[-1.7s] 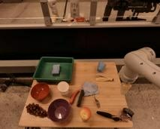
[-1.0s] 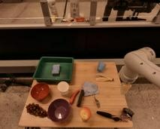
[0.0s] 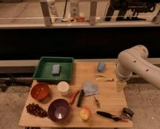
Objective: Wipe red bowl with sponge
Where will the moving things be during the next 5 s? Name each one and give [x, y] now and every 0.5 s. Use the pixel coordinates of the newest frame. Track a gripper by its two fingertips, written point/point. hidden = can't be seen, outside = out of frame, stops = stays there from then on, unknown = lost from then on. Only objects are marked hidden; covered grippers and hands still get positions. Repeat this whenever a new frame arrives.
robot's right gripper: [119, 90]/[114, 72] [114, 87]/[108, 70] [107, 85]/[101, 68] [100, 82]/[94, 66] [97, 79]/[90, 64] [92, 77]/[84, 62] [87, 76]/[79, 62] [84, 75]/[75, 61] [80, 74]/[70, 61] [76, 73]/[65, 60] [71, 71]/[60, 60]

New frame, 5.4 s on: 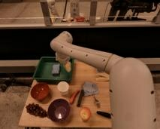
robot's right gripper: [69, 69]/[57, 59] [64, 69]/[53, 60] [61, 68]/[49, 59] [61, 68]/[49, 59] [62, 68]/[50, 60] [62, 69]/[52, 61] [63, 69]/[53, 61] [63, 70]/[53, 62] [64, 70]/[53, 63] [62, 71]/[49, 66] [62, 71]/[49, 68]

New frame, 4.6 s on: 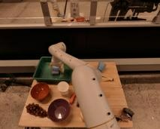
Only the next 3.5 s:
blue-gray rectangular sponge: [56, 70] [55, 70] [55, 70] [54, 70] [53, 70] [52, 70] stops
robot's right gripper: [62, 71]/[49, 67] [61, 71]/[50, 69] [57, 71]/[53, 70] [56, 67]/[54, 66] [55, 66]/[53, 66] [54, 67]/[52, 66] [53, 69]/[51, 69] [52, 71]/[50, 71]

